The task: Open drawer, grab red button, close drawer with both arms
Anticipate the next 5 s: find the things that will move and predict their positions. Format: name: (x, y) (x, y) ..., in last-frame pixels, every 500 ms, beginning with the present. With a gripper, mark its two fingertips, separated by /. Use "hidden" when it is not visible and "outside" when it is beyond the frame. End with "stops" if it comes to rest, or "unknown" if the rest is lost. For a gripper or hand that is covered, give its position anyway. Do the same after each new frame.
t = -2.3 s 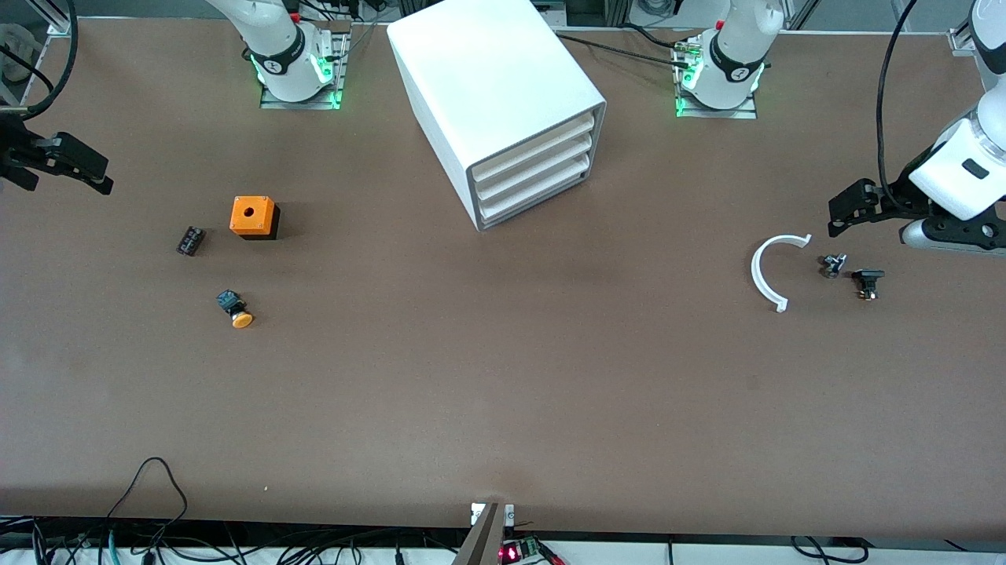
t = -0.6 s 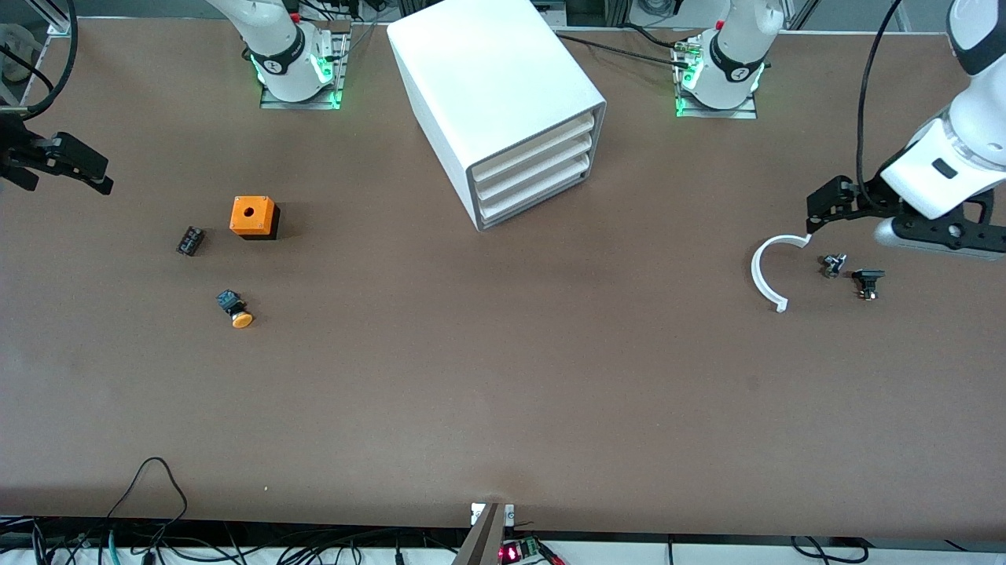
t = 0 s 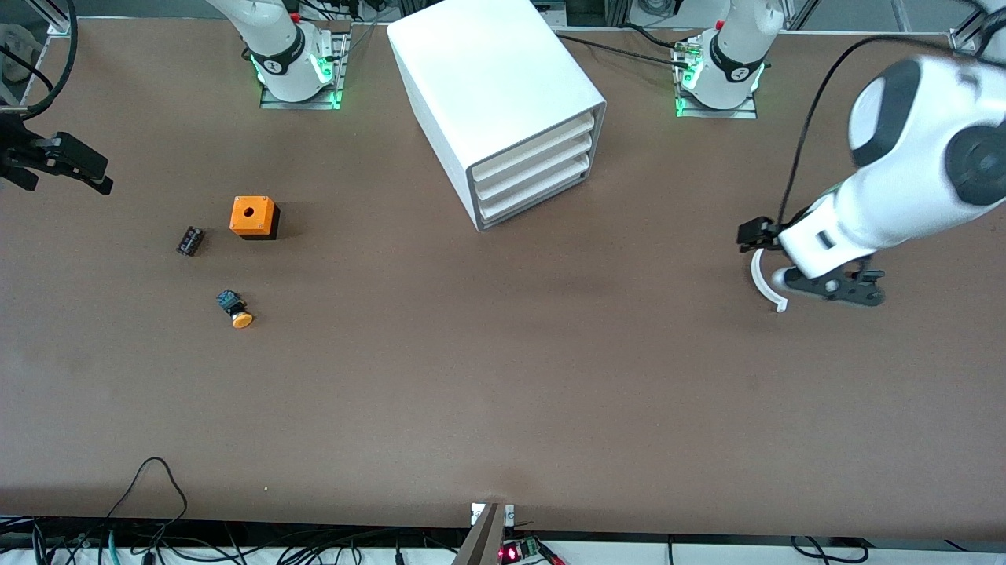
white drawer: (505, 127) (505, 127) (505, 127) (505, 127) (505, 127) (506, 130) (537, 168) (554, 191) stops
robot's left gripper: (745, 247)/(799, 259) (673, 233)/(712, 246) (616, 199)/(638, 213) (576, 163)/(593, 182) (554, 154)/(568, 169) (554, 155)/(559, 160) (593, 204)/(595, 206) (617, 236)/(626, 244) (680, 281)/(702, 293) (736, 290)/(770, 311) (827, 264)/(875, 285)
robot's right gripper: (37, 184)/(106, 189) (37, 184)/(106, 189) (37, 185)/(106, 189) (36, 185)/(105, 189) (31, 186)/(100, 191) (37, 193)/(105, 198) (83, 219)/(146, 220) (162, 241)/(220, 231) (269, 275)/(323, 255) (401, 268)/(445, 233) (493, 262)/(509, 214)

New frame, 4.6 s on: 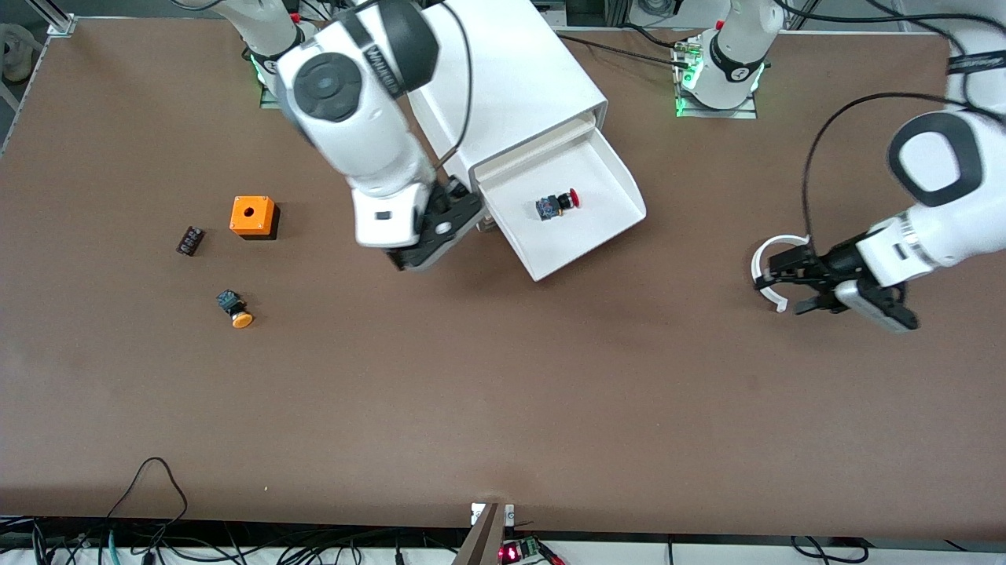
red push button: (556, 204) hidden hidden hidden (556, 204) (556, 204) (556, 204) (556, 204) (558, 209) (561, 215) (478, 289)
robot's left gripper: (757, 287)/(793, 309) (837, 256)/(888, 275) (840, 222)/(902, 229) (823, 224)/(888, 223) (832, 225)/(897, 223) (832, 225)/(897, 223) (832, 225)/(897, 223) (832, 225)/(897, 223) (834, 225)/(899, 223) (811, 243)/(874, 242) (727, 284)/(779, 278)
robot's right gripper: (425, 264)/(465, 227) (502, 265)/(512, 217) (539, 248)/(536, 203) (548, 240)/(534, 198) (547, 233)/(533, 192) (547, 231)/(533, 190) (548, 231)/(536, 196) (551, 228)/(542, 203) (554, 222)/(547, 205) (559, 223)/(556, 204) (454, 299)/(466, 278)

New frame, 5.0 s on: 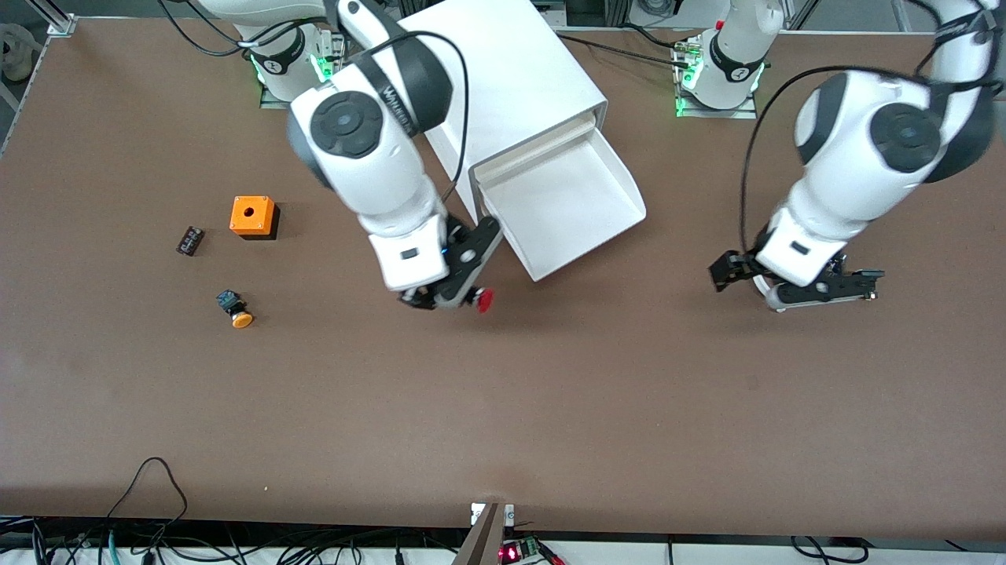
white drawer: (555, 193) (555, 193) (555, 193) (540, 174) (513, 138) (505, 127) stops
red push button: (470, 295) (361, 331) (294, 333) (306, 323) (313, 315) stops
robot's left gripper: (720, 286)/(771, 280) (628, 297)/(668, 282) (592, 278)/(632, 266) (565, 247)/(605, 239) (539, 211)/(579, 209) (531, 196)/(573, 196) (543, 213)/(585, 210) (642, 280)/(686, 268) (782, 252)/(840, 251) (832, 233)/(897, 241) (829, 229)/(892, 238)
robot's right gripper: (446, 303)/(459, 283) (339, 322)/(362, 314) (273, 317)/(294, 315) (296, 313)/(315, 311) (285, 310)/(317, 307) (254, 306)/(300, 307) (199, 267)/(257, 273) (153, 263)/(213, 273) (100, 254)/(159, 265) (101, 243)/(161, 251) (100, 247)/(162, 254)

